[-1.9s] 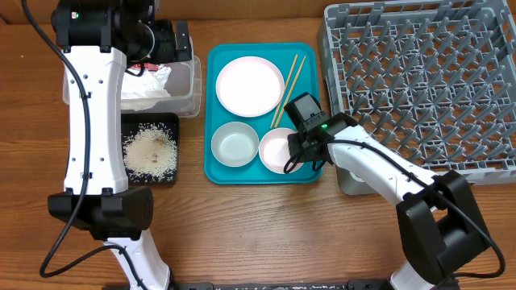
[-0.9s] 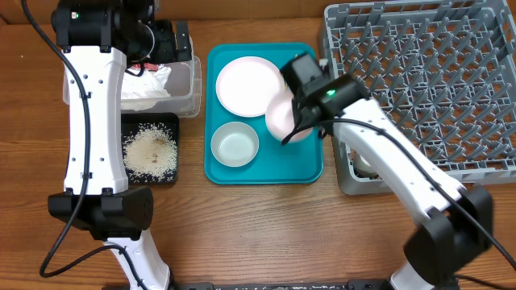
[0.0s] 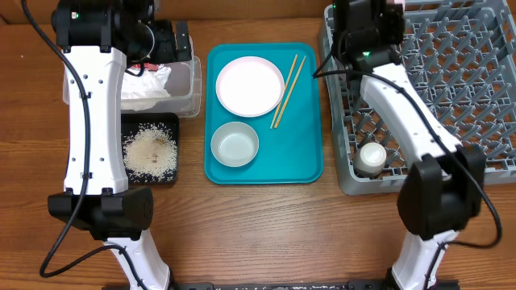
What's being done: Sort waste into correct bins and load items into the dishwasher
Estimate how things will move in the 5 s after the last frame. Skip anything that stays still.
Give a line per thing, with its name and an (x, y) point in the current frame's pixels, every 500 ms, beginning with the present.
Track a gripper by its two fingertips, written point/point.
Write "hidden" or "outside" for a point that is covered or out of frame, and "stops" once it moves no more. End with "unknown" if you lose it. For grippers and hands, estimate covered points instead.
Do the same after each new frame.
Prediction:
small pink bowl: (384, 10) (371, 20) (371, 19) (361, 30) (350, 50) hidden (347, 52) (347, 52) (347, 52) (347, 52) hidden
pale grey bowl: (235, 144) (235, 144) (235, 144) (235, 144) (235, 144) (235, 144) (235, 144) (236, 143) (248, 139) (373, 59) (396, 63)
robot's right gripper: (400, 8)/(400, 8) (384, 17)/(384, 17) (384, 17)/(384, 17) (352, 23)/(361, 18) (335, 25)/(351, 15) (283, 56)/(321, 36) (246, 123)/(268, 121) (258, 145)/(265, 146) (271, 144)/(271, 144) (409, 72)/(410, 72) (414, 63)/(414, 63)

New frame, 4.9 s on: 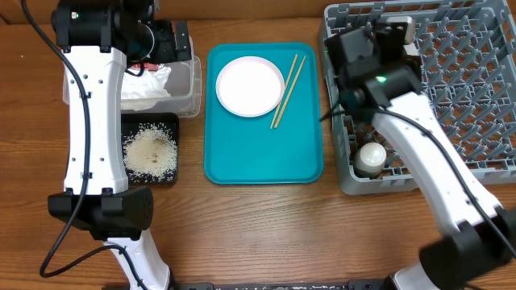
pale grey bowl: (398, 61) (385, 68) (382, 72) (383, 75) (378, 78) (367, 94) (357, 110) stops
robot's right gripper: (415, 66)/(415, 66) (398, 70)/(398, 70) (395, 74)/(395, 74) (397, 75)/(397, 75) (391, 77)/(391, 77) (358, 85)/(369, 81) (315, 91)/(348, 79) (245, 62)/(270, 59) (263, 100)/(278, 105) (262, 107)/(274, 113) (265, 113)/(271, 115)

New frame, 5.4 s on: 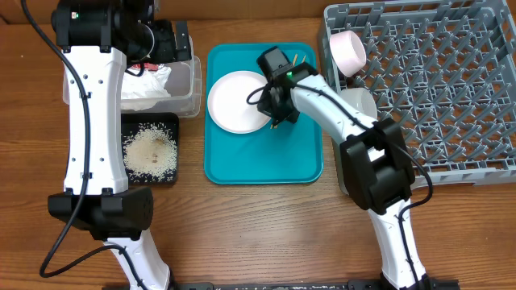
pink plate: (240, 101) (272, 49) (400, 10) (407, 39) (397, 52) stops
wooden chopstick: (290, 92) (290, 92) (290, 92) (290, 92) (290, 92) (290, 92) (290, 92) (290, 92) (291, 93) (293, 97) (302, 84)
robot's right gripper: (275, 113)/(275, 113) (320, 48)/(320, 48) outside (449, 28)/(449, 28) (414, 36)/(434, 31) (378, 16)/(425, 16) (288, 44)/(314, 52) (283, 84)/(298, 90) (291, 89)/(301, 94) (293, 97)/(301, 100) (297, 110)/(297, 110)

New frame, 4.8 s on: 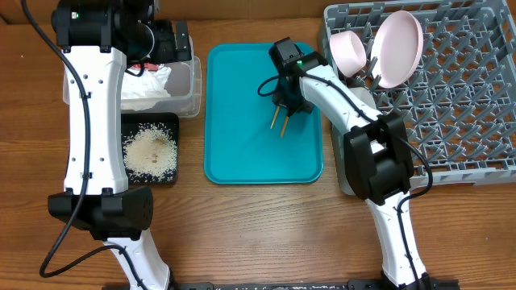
wooden chopstick: (294, 100) (312, 60) (384, 70) (420, 111) (411, 124) (405, 118) (402, 129) (400, 137) stops
robot's right gripper: (293, 105)/(294, 105) (310, 86)/(310, 86) (388, 68)/(388, 68) (429, 110)/(429, 110) (411, 132)/(411, 132) (409, 120)/(409, 120) (399, 134)/(409, 131) (378, 95)/(417, 86) (296, 29)/(325, 24) (261, 63)/(294, 67) (272, 89)/(292, 93)

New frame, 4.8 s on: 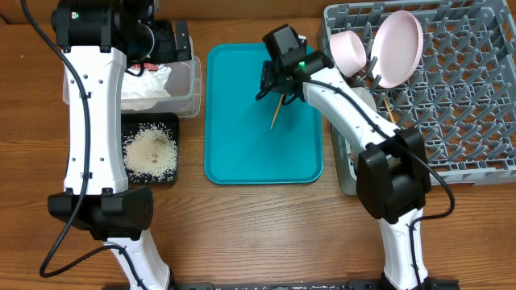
wooden chopstick: (284, 91) (284, 91) (290, 95) (287, 101) (292, 60) (375, 28) (392, 93) (410, 126) (390, 134) (385, 135) (385, 135)
robot's right gripper: (269, 78)/(295, 82) (277, 98)/(289, 101) (288, 109)/(289, 109) (288, 114)/(288, 114) (297, 76)/(297, 76) (377, 33)/(378, 33) (394, 93)/(394, 93) (414, 140)/(414, 140) (412, 132)/(422, 130) (405, 102)/(422, 101) (369, 98)/(420, 89)

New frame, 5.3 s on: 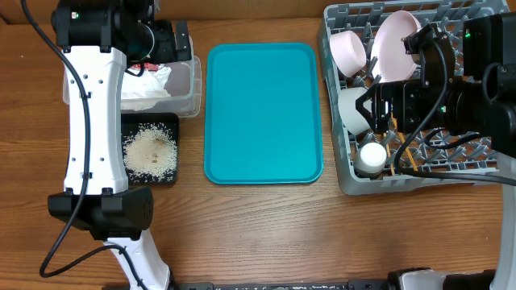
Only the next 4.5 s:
robot's left gripper: (146, 56)/(190, 48) (146, 56)/(190, 48) (146, 56)/(190, 48) (146, 56)/(190, 48) (146, 56)/(190, 48) (146, 56)/(190, 48) (146, 56)/(190, 48) (141, 61)/(186, 54) (114, 1)/(169, 1) (128, 78)/(179, 81)
robot's right gripper: (358, 106)/(406, 97) (367, 61)/(419, 50) (378, 64)/(434, 48) (371, 146)/(419, 134) (364, 167)/(408, 157) (360, 171)/(403, 158) stops

